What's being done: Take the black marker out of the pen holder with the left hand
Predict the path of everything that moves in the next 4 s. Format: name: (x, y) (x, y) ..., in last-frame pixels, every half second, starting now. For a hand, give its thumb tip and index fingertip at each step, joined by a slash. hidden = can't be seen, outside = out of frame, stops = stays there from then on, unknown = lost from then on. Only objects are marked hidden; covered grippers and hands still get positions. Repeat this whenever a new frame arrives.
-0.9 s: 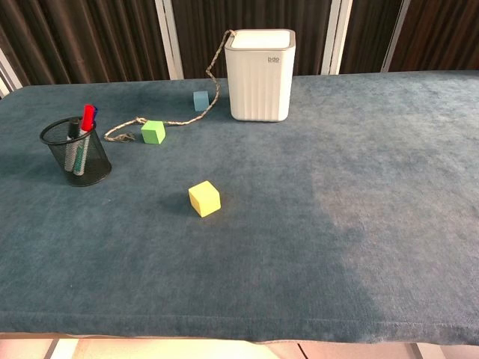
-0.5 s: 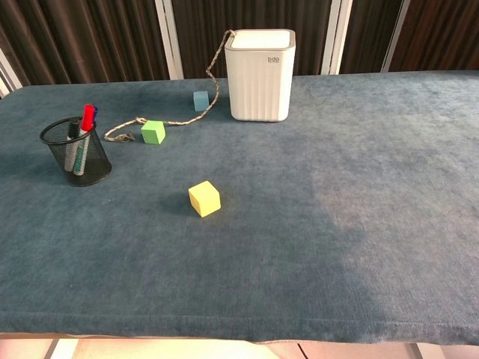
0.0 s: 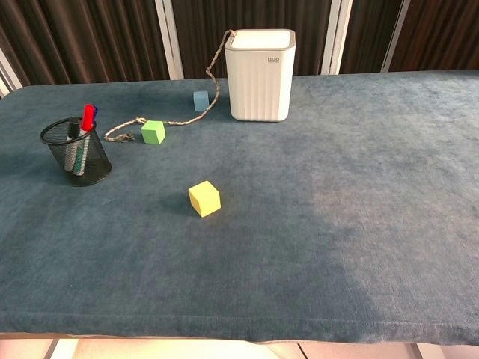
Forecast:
black marker: (72, 145) (72, 145) (72, 145) (72, 146) (72, 155) (82, 117) (133, 96) (187, 134) (208, 153)
black mesh pen holder: (76, 151) (76, 151) (76, 151) (77, 152) (64, 161) (63, 164) stops
red marker: (84, 140) (84, 140) (84, 140) (84, 141) (81, 150) (71, 150) (54, 156) (48, 159) (48, 159)
blue marker: (85, 139) (85, 139) (85, 139) (84, 140) (65, 149) (64, 151) stops
left robot hand: outside (56, 124)/(74, 100) (73, 137)/(81, 120) (78, 134)/(83, 119) (73, 132)/(78, 125) (77, 89)/(85, 80) (132, 66)/(140, 57) (202, 104)/(209, 94) (171, 90)/(186, 39)

